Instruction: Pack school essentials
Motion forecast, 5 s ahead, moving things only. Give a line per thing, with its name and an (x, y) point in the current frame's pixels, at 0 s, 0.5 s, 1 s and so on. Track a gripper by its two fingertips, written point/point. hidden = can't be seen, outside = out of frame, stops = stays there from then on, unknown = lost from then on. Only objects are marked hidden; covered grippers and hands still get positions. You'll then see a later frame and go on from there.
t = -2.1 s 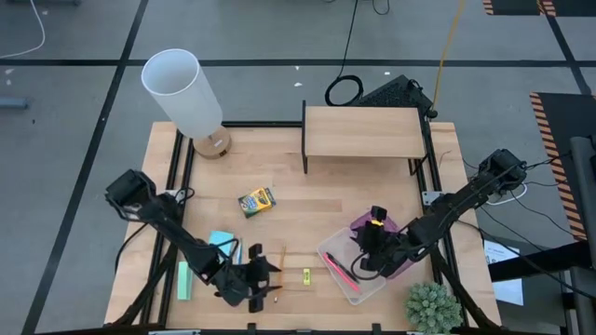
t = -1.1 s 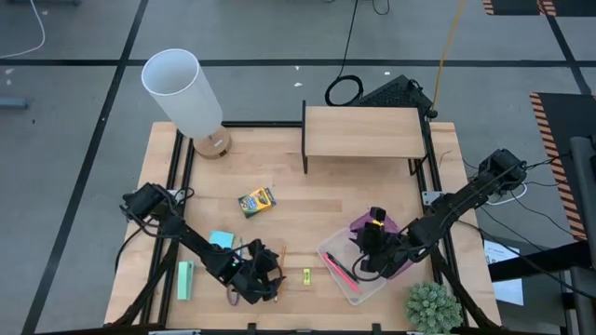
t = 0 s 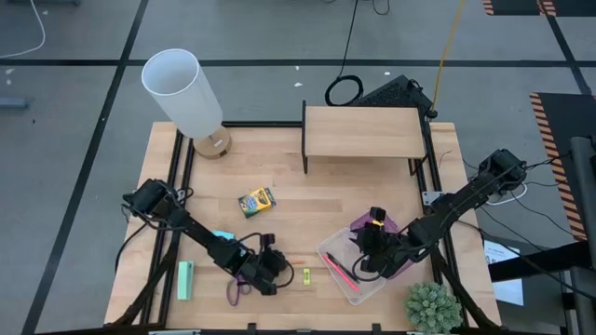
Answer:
orange pencil: (277, 267) (283, 263) (284, 262) (278, 263) (274, 258) (273, 252) (278, 244) (284, 240) (291, 241) (299, 244) (307, 248)
robot's left gripper: (285, 259)/(285, 262) (284, 260)/(284, 262) (282, 257)/(283, 265) (282, 262)/(282, 263) (282, 260)/(282, 261) (280, 251)/(280, 252) (284, 241)/(284, 243) (291, 239)/(291, 240) (292, 239)/(292, 240) (292, 240)/(292, 241) (291, 233)/(292, 246)
robot's right gripper: (349, 238)/(350, 232) (349, 238)/(350, 232) (349, 238)/(350, 232) (349, 238)/(350, 232) (348, 238)/(350, 232) (340, 240)/(341, 234) (324, 244)/(326, 233) (306, 247)/(307, 234) (302, 244)/(303, 236) (303, 241)/(303, 240) (314, 245)/(314, 244)

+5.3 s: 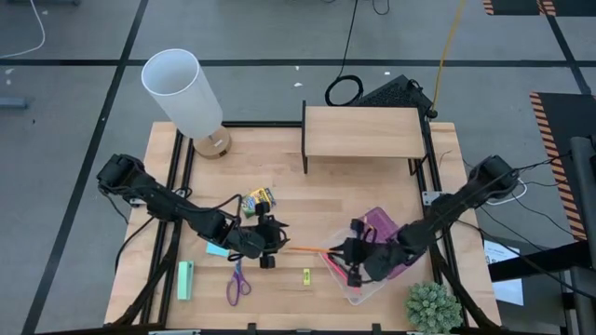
orange pencil: (312, 249) (345, 251) (367, 249) (365, 240) (359, 230) (355, 233) (354, 236) (349, 243) (339, 252) stops
pink pen: (341, 273) (341, 273) (340, 269) (339, 261) stops
black pen: (343, 268) (343, 268) (342, 264) (341, 256) stops
robot's left gripper: (288, 226)/(290, 238) (285, 226)/(286, 236) (285, 223)/(287, 233) (286, 222)/(288, 232) (287, 223)/(289, 233) (287, 223)/(289, 233) (287, 223)/(289, 233) (287, 223)/(289, 233) (287, 223)/(289, 233) (286, 222)/(288, 232) (277, 220)/(280, 229)
robot's right gripper: (330, 252)/(330, 251) (365, 253)/(365, 252) (384, 250)/(384, 249) (382, 246)/(383, 245) (377, 236)/(378, 235) (376, 239)/(376, 238) (371, 246)/(372, 245) (372, 248)/(373, 247) (368, 256)/(371, 252) (364, 254)/(366, 248) (360, 235)/(362, 227)

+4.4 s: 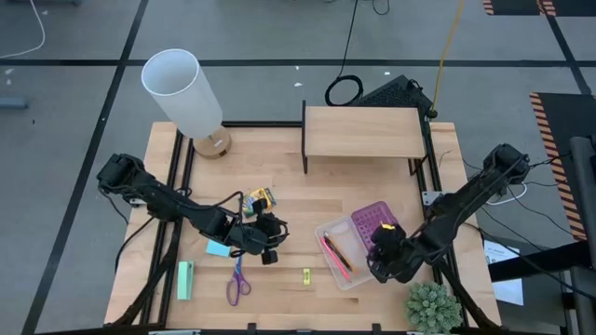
purple scissors: (238, 276) (238, 276) (238, 276) (238, 276) (238, 276) (237, 276) (235, 275) (248, 274) (254, 266) (257, 254) (271, 249)
blue sticky note pad: (220, 243) (220, 243) (220, 243) (220, 243) (220, 243) (218, 243) (215, 244) (201, 247) stops
robot's left gripper: (287, 223)/(289, 233) (280, 219)/(282, 229) (264, 241)/(266, 250) (238, 289)/(233, 299) (233, 300)/(226, 308) (233, 294)/(225, 301) (232, 297)/(231, 298) (248, 299)/(248, 299) (259, 292)/(258, 292) (257, 272)/(257, 273) (269, 267)/(269, 267)
robot's right gripper: (366, 258)/(369, 252) (360, 237)/(362, 230) (360, 235)/(362, 228) (360, 235)/(362, 228) (358, 237)/(360, 229) (358, 237)/(360, 229) (358, 237)/(360, 229) (358, 238)/(360, 231) (357, 240)/(358, 232) (351, 237)/(353, 229) (337, 225)/(339, 216)

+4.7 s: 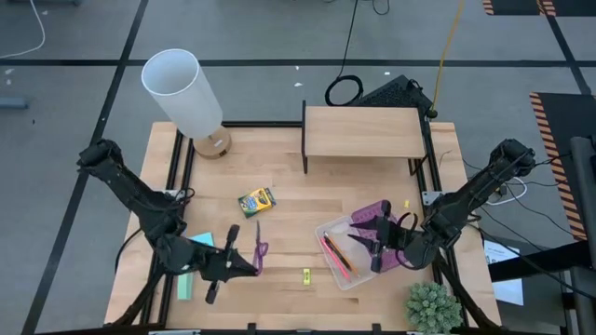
purple scissors: (260, 250) (278, 248) (297, 245) (303, 248) (309, 252) (309, 254) (313, 246) (319, 226) (324, 222) (331, 228) (338, 233)
robot's left gripper: (260, 273)/(260, 273) (275, 262)/(275, 262) (289, 266)/(289, 266) (291, 271)/(290, 272) (297, 272)/(297, 273) (297, 272)/(296, 273) (310, 257)/(306, 264) (305, 221)/(304, 240) (290, 205)/(292, 224) (285, 230)/(286, 250) (284, 240)/(283, 261)
robot's right gripper: (348, 233)/(350, 225) (332, 226)/(332, 217) (326, 235)/(325, 219) (329, 242)/(326, 225) (317, 249)/(312, 233) (314, 247)/(311, 240) (316, 242)/(315, 241) (328, 230)/(328, 229) (336, 231)/(336, 231) (345, 248)/(345, 247) (347, 245)/(347, 245)

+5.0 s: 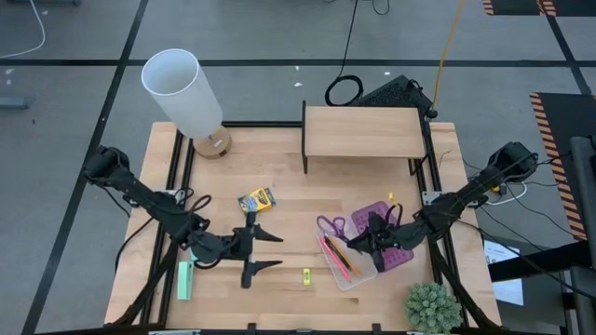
robot's left gripper: (284, 240)/(283, 261) (285, 236)/(285, 257) (287, 232)/(287, 252) (286, 232)/(287, 252) (286, 232)/(287, 252) (287, 232)/(287, 252) (286, 232)/(287, 252) (287, 230)/(288, 250) stops
robot's right gripper: (347, 245)/(347, 245) (347, 244)/(347, 243) (353, 248)/(353, 248) (354, 258)/(354, 258) (355, 259)/(356, 259) (353, 256)/(355, 255) (352, 261)/(355, 260) (352, 263)/(355, 261) (347, 258)/(349, 256) (337, 259)/(340, 253) (338, 262)/(348, 250)

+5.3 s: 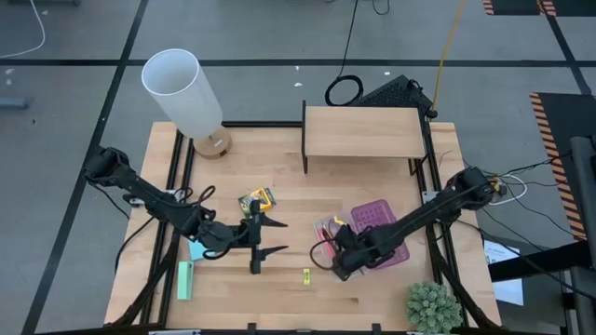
robot's left gripper: (288, 226)/(289, 246) (288, 226)/(289, 246) (288, 226)/(289, 246) (288, 226)/(289, 246) (288, 226)/(289, 246) (288, 226)/(288, 246) (277, 216)/(280, 234) (256, 234)/(263, 248) (276, 245)/(281, 260) (296, 262)/(299, 279) (303, 272)/(308, 289)
robot's right gripper: (342, 261)/(353, 249) (345, 258)/(353, 249) (347, 255)/(350, 252) (346, 252)/(348, 249) (346, 250)/(349, 247) (346, 252)/(353, 245) (340, 231)/(344, 220) (334, 217)/(337, 206) (327, 210)/(330, 198) (331, 235)/(334, 224) (335, 238)/(337, 228)

